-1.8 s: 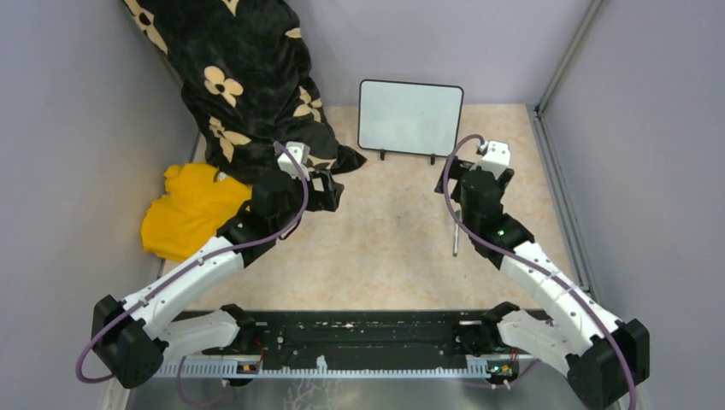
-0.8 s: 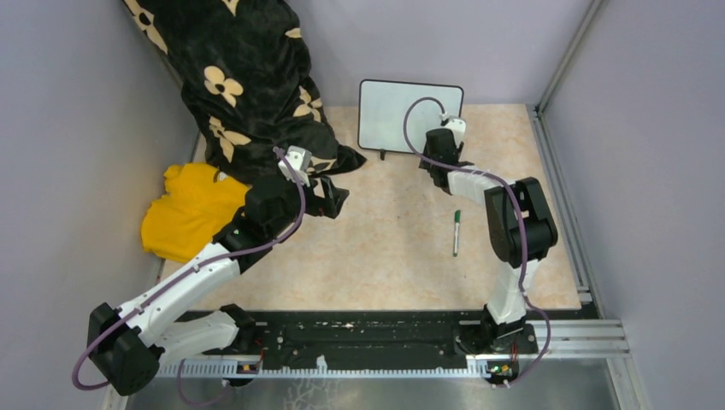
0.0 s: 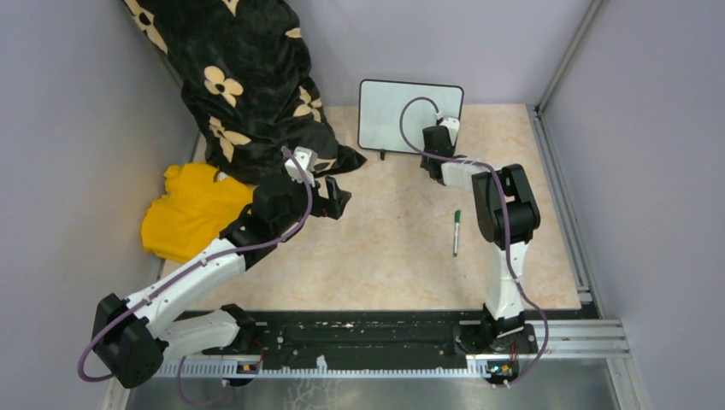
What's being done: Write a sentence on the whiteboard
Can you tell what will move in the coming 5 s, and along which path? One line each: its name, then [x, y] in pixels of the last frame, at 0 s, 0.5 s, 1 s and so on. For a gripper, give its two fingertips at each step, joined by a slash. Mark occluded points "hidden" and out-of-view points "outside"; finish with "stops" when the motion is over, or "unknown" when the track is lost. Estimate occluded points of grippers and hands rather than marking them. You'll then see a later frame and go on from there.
black-framed whiteboard: [410, 118] [410, 118] [412, 117] [416, 124] [415, 146] [408, 176] [396, 189] [387, 193] [388, 198] stops
robot's right gripper: [429, 161]/[439, 163] [430, 162]/[437, 163] [432, 162]/[435, 162] [433, 168]/[437, 169] [434, 192]/[438, 193] [431, 222]/[434, 222] [420, 234]/[424, 234] [413, 236]/[417, 235] [417, 241]/[421, 241] stops

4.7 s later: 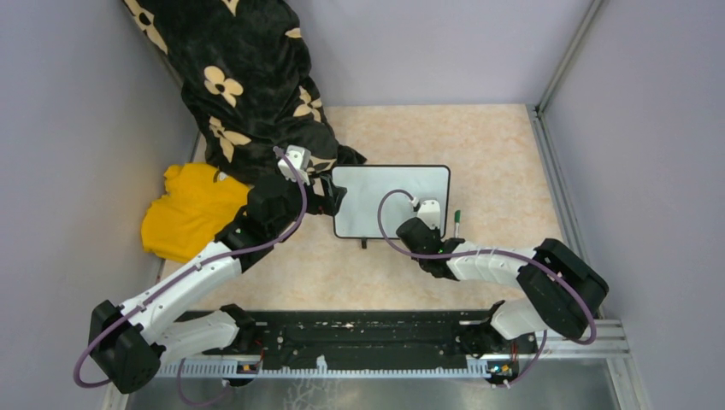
robot's right gripper: [419, 244]/[423, 244] [413, 241]/[417, 241] [407, 238]/[420, 237] [425, 217]/[453, 218] [452, 201]/[478, 211] [450, 229]/[470, 235] [452, 230]/[466, 234] [452, 235]/[461, 238] [455, 236]/[459, 237] [452, 247]/[460, 249] [453, 248]/[459, 250]

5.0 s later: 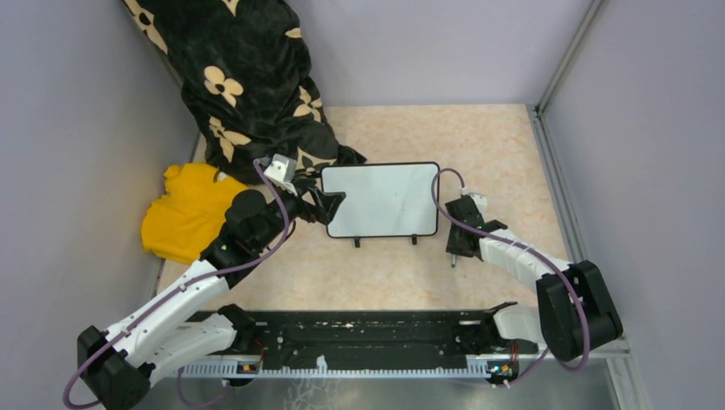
white marker pen: [455, 245] [457, 243] [454, 227] [434, 205] [404, 215] [375, 224] [372, 226] [370, 229] [367, 232] [364, 237] [363, 240]
green marker cap: hidden hidden hidden [433, 182] [400, 191] [368, 201] [364, 203] [365, 206] [361, 208] [355, 212] [354, 215]
robot's left gripper: [316, 181]/[344, 192] [315, 180]/[342, 192] [313, 179]/[341, 190] [314, 181]/[340, 192] [344, 192]/[356, 211] [363, 200]/[368, 213] [367, 199]/[369, 208] [369, 204]/[369, 207] [366, 207]/[366, 207] [360, 213]/[360, 213] [359, 214]/[359, 214]
robot's right gripper: [453, 248]/[459, 250] [454, 247]/[457, 247] [464, 229]/[466, 230] [415, 206]/[417, 206] [379, 229]/[380, 228] [374, 230]/[375, 228] [371, 232]/[372, 230] [370, 233]/[371, 231] [368, 238]/[375, 228] [356, 241]/[359, 229] [351, 234]/[352, 233]

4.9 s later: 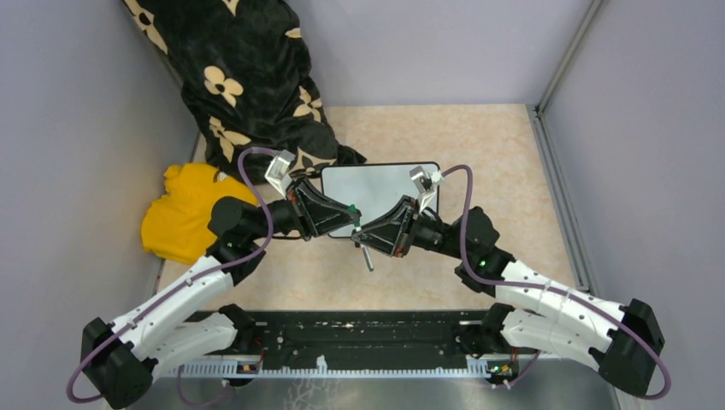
white marker pen: [362, 239] [371, 247] [386, 255] [412, 242] [415, 245] [418, 248] [418, 248] [415, 249] [396, 248] [377, 247] [360, 246]
green marker cap: [353, 214] [355, 215] [341, 196] hidden hidden [296, 237] [296, 237] [296, 237] hidden hidden hidden
robot's left gripper: [359, 214]/[359, 214] [362, 218]/[362, 218] [340, 188]/[340, 188] [295, 207]/[295, 207] [286, 233]/[286, 233] [292, 237]/[293, 237] [290, 236]/[298, 234] [278, 215]/[299, 208] [336, 204]/[343, 218] [345, 210]/[343, 229] [347, 217]/[345, 230]
robot's right gripper: [351, 234]/[352, 232] [361, 240]/[361, 239] [371, 249]/[372, 248] [405, 230]/[407, 230] [411, 233]/[412, 233] [410, 238]/[412, 237] [410, 238]/[411, 238] [409, 240]/[411, 240] [386, 229]/[387, 228] [364, 228]/[365, 227] [349, 239]/[350, 237]

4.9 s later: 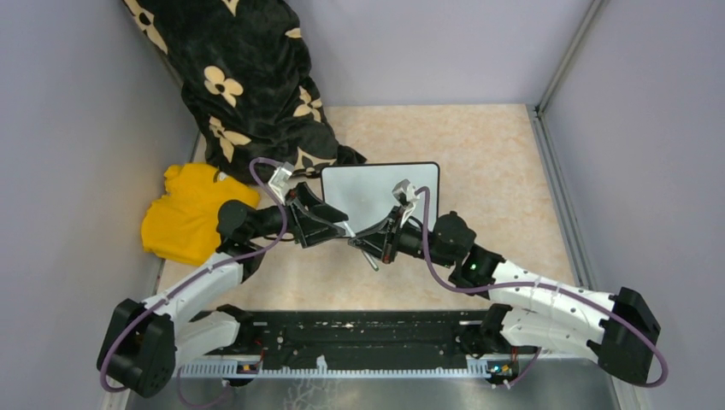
white marker pen: [360, 246] [358, 248] [356, 250] [356, 250] [358, 232] [358, 217] [358, 211] stops
robot's left gripper: [347, 216]/[345, 230] [348, 223]/[345, 230] [349, 229]/[347, 232] [349, 230]/[349, 230] [340, 206]/[340, 206] [337, 195]/[337, 195] stops
robot's right gripper: [349, 238]/[350, 237] [346, 241]/[347, 240] [343, 242]/[344, 241] [343, 242]/[345, 240] [353, 237]/[360, 223] [350, 225]/[354, 217] [351, 214]/[354, 209] [353, 208]/[356, 205] stops

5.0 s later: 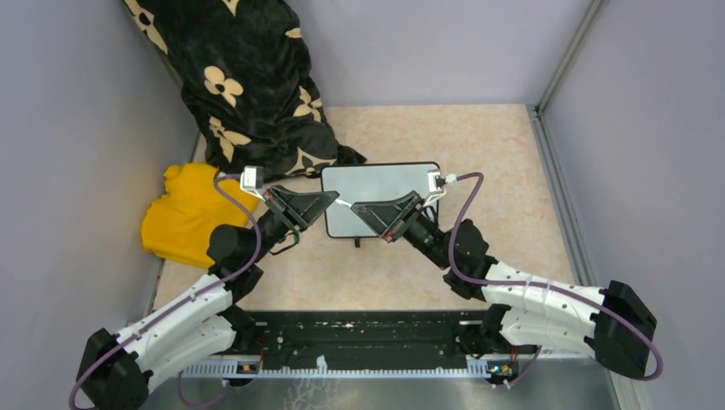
white marker pen: [358, 208] [358, 208] [358, 209] [357, 213] [356, 216] [356, 216] [356, 216] [356, 215] [369, 204] [408, 201] [418, 212]
robot's left gripper: [336, 192]/[336, 192] [336, 193]/[336, 193] [337, 193]/[336, 193] [337, 197]/[334, 197] [340, 201]/[340, 201] [339, 200]/[339, 200] [338, 200]/[338, 200] [337, 199]/[337, 199] [335, 201]/[333, 202] [297, 190]/[317, 195] [292, 194]/[320, 198]
robot's right gripper: [353, 204]/[354, 203] [352, 204]/[354, 203] [353, 204]/[353, 204] [351, 209]/[352, 208] [349, 213]/[350, 212] [350, 212]/[350, 211] [349, 212]/[351, 210] [349, 210]/[350, 210] [354, 209]/[355, 208] [401, 195]/[403, 194] [411, 209]/[414, 209]

